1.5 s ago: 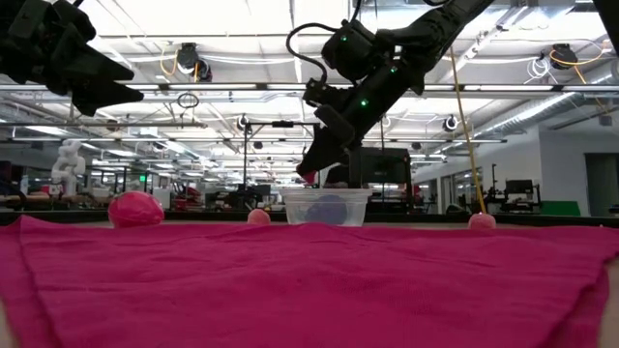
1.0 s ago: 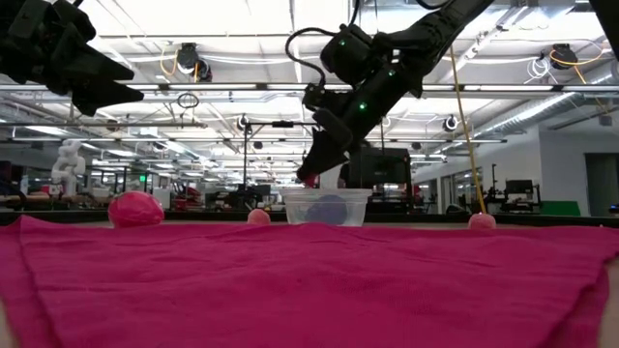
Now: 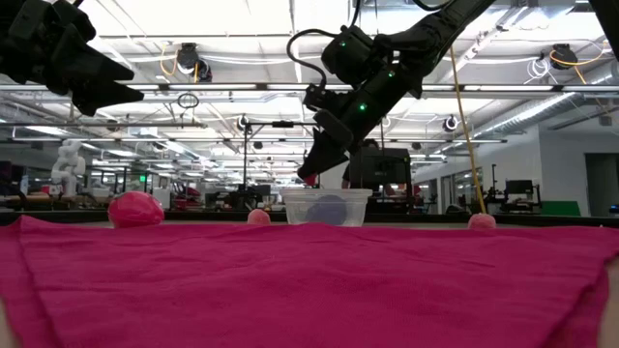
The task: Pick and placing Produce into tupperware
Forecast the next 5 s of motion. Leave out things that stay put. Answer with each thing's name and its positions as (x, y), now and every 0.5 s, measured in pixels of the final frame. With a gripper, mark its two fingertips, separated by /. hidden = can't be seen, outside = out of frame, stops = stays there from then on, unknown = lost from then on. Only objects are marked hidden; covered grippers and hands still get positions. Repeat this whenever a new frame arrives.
red toy strawberry: (309, 178) (308, 172) (306, 167) (299, 153) (302, 162) (304, 174) (310, 183) stops
robot's right gripper: (304, 174)/(309, 174) (305, 175)/(311, 178) (307, 176)/(314, 180) (292, 150)/(298, 156) (290, 151)/(296, 156) (297, 170)/(303, 174) (305, 180)/(311, 184) (306, 182)/(312, 185) (305, 180)/(311, 184) stops

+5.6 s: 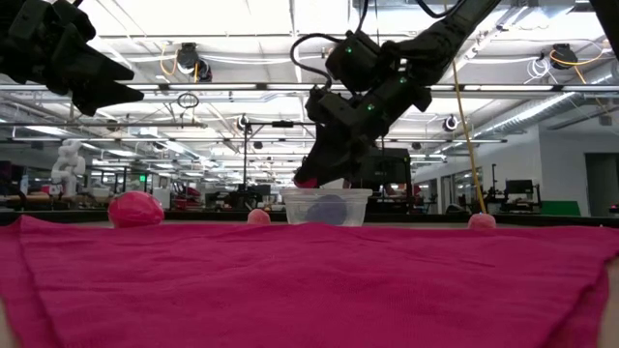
red toy strawberry: (307, 182) (314, 189) (316, 192) (318, 194) (320, 196) (320, 196) (316, 203) (312, 215) stops
robot's left gripper: (144, 98)/(134, 79) (144, 98)/(134, 79) (144, 98)/(134, 79) (144, 98)/(134, 79) (144, 98)/(134, 79) (144, 98)/(134, 79) (144, 98)/(134, 79) (144, 98)/(134, 79) (144, 98)/(134, 79) (144, 100)/(134, 80) (146, 114)/(138, 94)
robot's right gripper: (301, 179)/(306, 186) (308, 186)/(312, 192) (314, 190)/(317, 196) (315, 191)/(318, 197) (315, 191)/(318, 197) (315, 191)/(317, 196) (314, 190)/(317, 196) (308, 184)/(312, 192) (302, 169)/(305, 178) (283, 115)/(280, 129) (356, 136)/(348, 152)

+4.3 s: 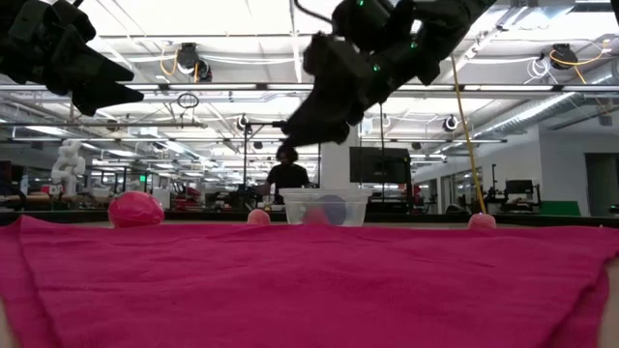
robot's left gripper: (144, 99)/(134, 79) (144, 102)/(134, 81) (166, 120)/(158, 99) (208, 148)/(200, 135) (241, 171)/(239, 166) (245, 199)/(245, 200) (251, 196)/(249, 196) (256, 217)/(255, 221) (259, 225)/(258, 232) stops
robot's right gripper: (286, 129)/(288, 142) (320, 129)/(311, 144) (382, 122)/(374, 141) (373, 50)/(362, 75) (364, 33)/(355, 58) (364, 33)/(354, 57) (363, 31)/(353, 55) (360, 27)/(350, 51) stops

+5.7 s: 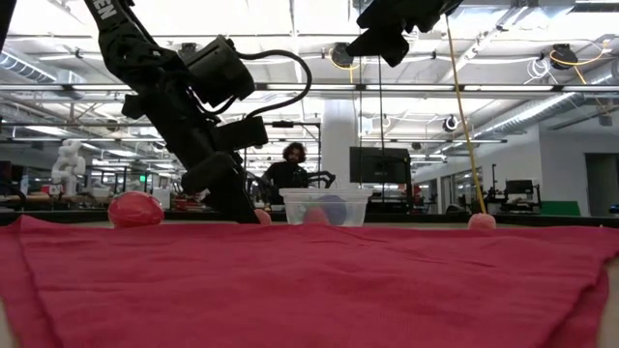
pink toy strawberry: (260, 218) (255, 178) (276, 155) (307, 145) (313, 173) (303, 178) (301, 171) (300, 172) (300, 179) (300, 185) (306, 186)
robot's left gripper: (259, 227)/(258, 230) (253, 194)/(253, 196) (280, 132)/(282, 132) (309, 157)/(312, 156) (310, 180)/(313, 181) (302, 185)/(305, 186) (299, 172)/(302, 174) (296, 174)/(298, 176) (297, 165)/(298, 168) (291, 183)/(292, 187) (308, 190)/(308, 194)
robot's right gripper: (360, 26)/(350, 52) (360, 26)/(350, 51) (359, 24)/(349, 50) (350, 16)/(340, 39) (352, 22)/(342, 45) (341, 37)/(336, 49) (333, 33)/(329, 44) outside outside outside outside

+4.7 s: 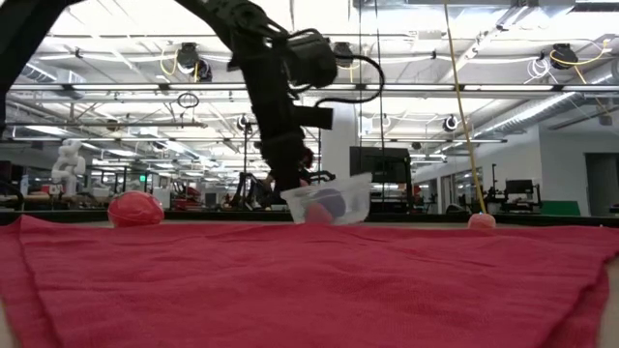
pink toy strawberry: (300, 188) (310, 186) (315, 185) (315, 185) (316, 182) (317, 178) (322, 175) (338, 188) (352, 214) stops
robot's left gripper: (298, 193)/(298, 197) (308, 189)/(309, 193) (310, 187)/(311, 191) (310, 188)/(311, 192) (310, 188)/(311, 191) (316, 176)/(317, 180) (316, 178)/(318, 181) (326, 177)/(328, 180) (319, 178)/(326, 186) (311, 174)/(317, 186) (308, 172)/(314, 185)

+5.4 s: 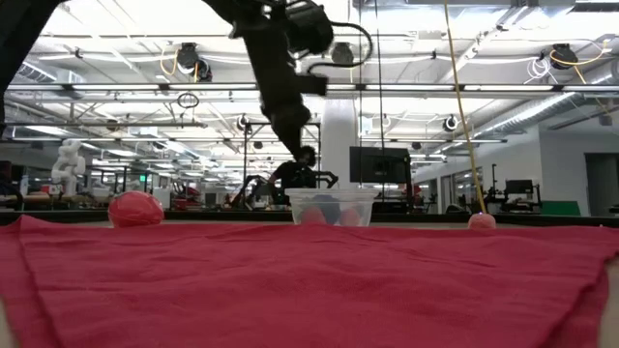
robot's left gripper: (289, 143)/(295, 155) (196, 129)/(205, 137) (164, 143)/(167, 140) (156, 144)/(134, 140) (151, 146)/(116, 138) (152, 186)/(111, 185) (144, 215)/(103, 218) (161, 211)/(126, 215) (160, 211)/(128, 215) (160, 211)/(128, 215) (156, 211)/(136, 214)

